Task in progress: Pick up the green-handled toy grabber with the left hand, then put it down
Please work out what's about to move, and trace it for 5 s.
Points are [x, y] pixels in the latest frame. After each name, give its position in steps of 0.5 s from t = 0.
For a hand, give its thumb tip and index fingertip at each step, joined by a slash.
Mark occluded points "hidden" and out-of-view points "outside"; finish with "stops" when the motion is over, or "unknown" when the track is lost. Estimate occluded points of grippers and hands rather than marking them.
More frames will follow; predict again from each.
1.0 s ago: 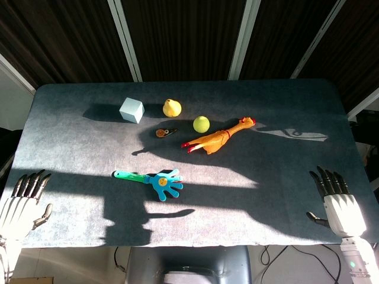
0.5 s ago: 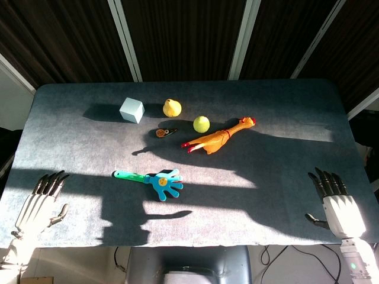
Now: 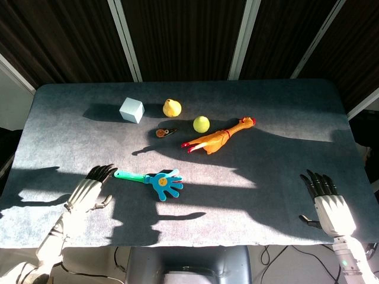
blue hand-shaped clapper toy with green handle: [151, 181] [151, 181] [151, 181] [151, 181] [151, 179] [152, 171] [147, 161] [134, 156] [144, 171] [103, 141] [109, 147]
left robot hand: [111, 195]/[118, 168] [134, 189]/[142, 169] [141, 188]/[147, 171] [146, 185]/[150, 174] [147, 183]/[151, 173] [144, 179]/[147, 168] [139, 173]/[140, 161] [130, 167]/[128, 156] [136, 178]/[139, 167] [109, 155]/[106, 151] [115, 159]/[111, 155]

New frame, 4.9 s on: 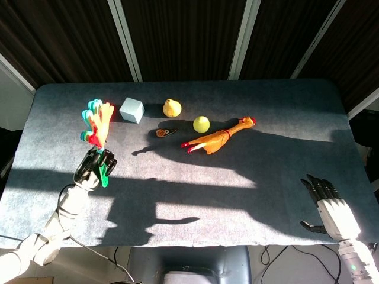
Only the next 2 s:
blue hand-shaped clapper toy with green handle: [99, 139] [147, 178] [150, 182] [149, 178] [149, 178]
left robot hand: [109, 153]/[103, 150] [139, 183]/[143, 173] [143, 188]/[147, 176] [137, 187]/[144, 160] [126, 188]/[133, 160]

